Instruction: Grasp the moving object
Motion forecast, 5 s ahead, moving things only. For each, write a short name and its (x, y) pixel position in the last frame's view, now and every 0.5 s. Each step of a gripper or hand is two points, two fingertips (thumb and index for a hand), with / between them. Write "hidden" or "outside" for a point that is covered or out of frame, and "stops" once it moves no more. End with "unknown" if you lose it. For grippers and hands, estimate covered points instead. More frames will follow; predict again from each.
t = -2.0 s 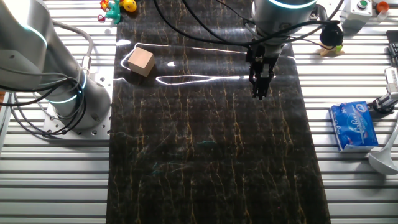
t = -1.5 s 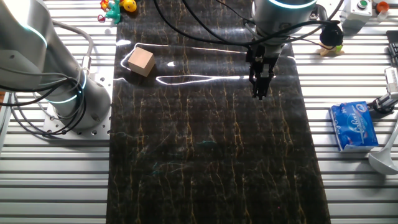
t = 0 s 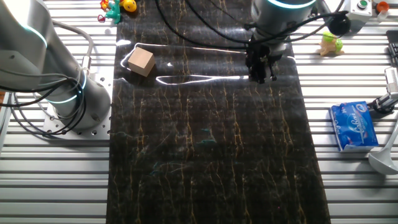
gripper: (253, 78)/(253, 79) (253, 75)/(253, 75) (252, 82)/(252, 82) (247, 84)/(247, 84) (242, 87)/(242, 87) (244, 85)/(244, 85) (244, 86)/(244, 86) (244, 86)/(244, 86) (244, 86)/(244, 86) (244, 85)/(244, 85) (245, 79)/(245, 79)

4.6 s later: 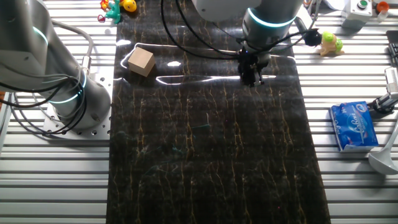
gripper: (244, 84)/(244, 84) (245, 76)/(245, 76) (244, 76)/(244, 76) (244, 76)/(244, 76) (244, 76)/(244, 76) (243, 76)/(243, 76) (243, 76)/(243, 76) (245, 76)/(245, 76) (249, 69)/(249, 69) stops

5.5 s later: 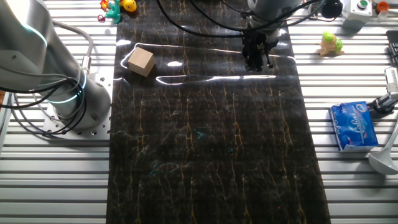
yellow octopus toy with pink hat: hidden hidden hidden hidden (217, 24) (239, 84) (241, 88) (242, 88) stops
human hand on the right: outside outside outside outside outside (237, 76)/(244, 91) (244, 27)/(252, 32) outside outside outside outside
gripper: (249, 69)/(249, 69) (249, 69)/(249, 69) (249, 69)/(249, 69) (249, 69)/(249, 69) (249, 69)/(249, 69) (249, 69)/(249, 69) (249, 69)/(249, 69) (248, 70)/(249, 72) (242, 70)/(248, 82) (238, 65)/(250, 90) (241, 77)/(253, 98)

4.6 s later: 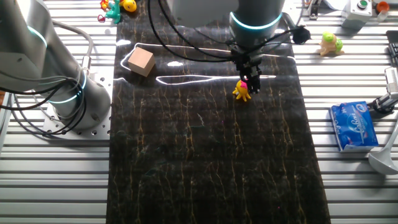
yellow octopus toy with pink hat: (243, 90) (244, 91) (246, 91) (246, 91) (247, 90) (248, 89) (248, 89) (248, 89) (248, 89) (252, 84) (256, 74)
gripper: (238, 65)/(251, 91) (241, 78)/(253, 98) (243, 77)/(253, 98) (244, 80)/(251, 93) (246, 82)/(249, 90) (246, 82)/(250, 89) (246, 82)/(250, 89) (246, 82)/(250, 89) (246, 82)/(250, 89) (252, 78)/(255, 83) (257, 63)/(260, 69)

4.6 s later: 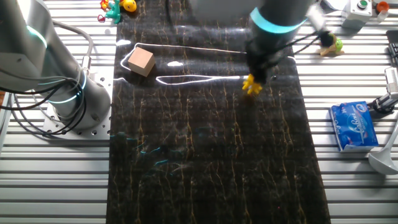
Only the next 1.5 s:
yellow octopus toy with pink hat: (253, 83) (256, 72) stops

